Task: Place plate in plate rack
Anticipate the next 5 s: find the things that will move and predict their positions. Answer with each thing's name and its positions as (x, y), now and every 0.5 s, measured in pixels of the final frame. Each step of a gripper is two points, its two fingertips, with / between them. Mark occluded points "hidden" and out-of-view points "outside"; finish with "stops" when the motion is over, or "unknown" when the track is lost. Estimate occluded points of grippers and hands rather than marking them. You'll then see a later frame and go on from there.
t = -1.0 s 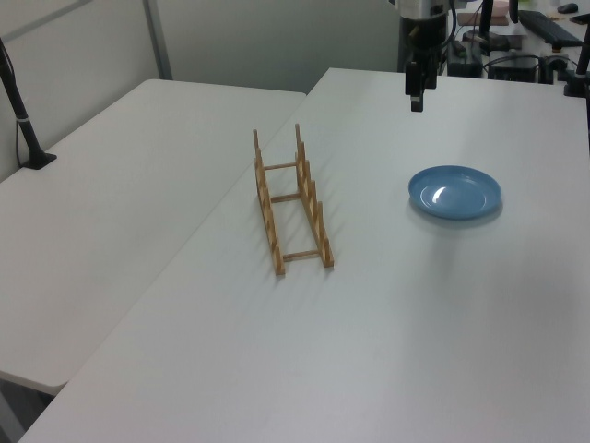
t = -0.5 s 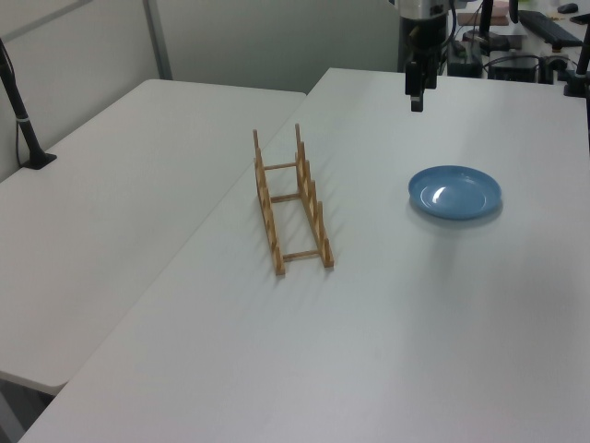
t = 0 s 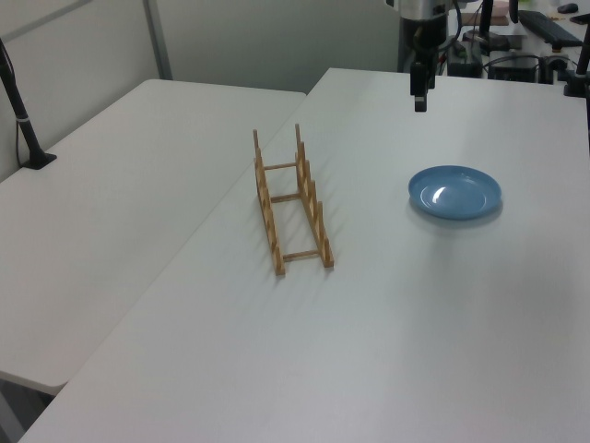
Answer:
blue plate: (454, 192) (454, 192) (454, 192) (454, 192) (454, 192) (451, 190) (440, 173) (399, 133) (343, 106) (294, 82) (278, 88)
gripper: (429, 89)/(420, 111) (431, 97)/(432, 116) (441, 112)/(447, 129) (448, 147)/(455, 162) (444, 163)/(449, 173) (442, 167)/(443, 170) (438, 147)/(439, 148) (409, 102)/(409, 103) (354, 73)/(353, 74) (326, 55)/(324, 56) (317, 63)/(315, 65)

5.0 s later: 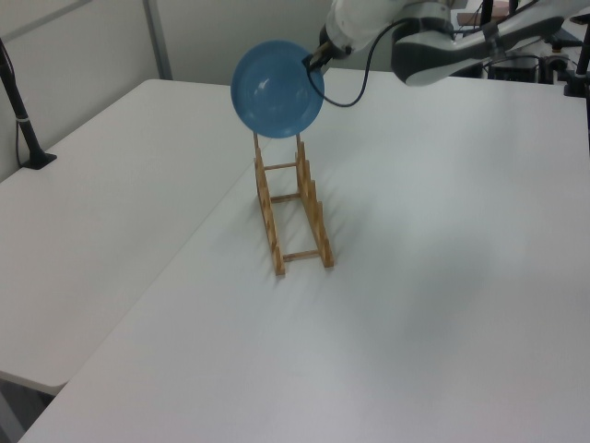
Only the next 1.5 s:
blue plate: (277, 89) (273, 113) (278, 131) (278, 133)
gripper: (316, 66)/(314, 67) (309, 87)/(308, 88) (315, 87)/(296, 103) (329, 60)/(297, 75)

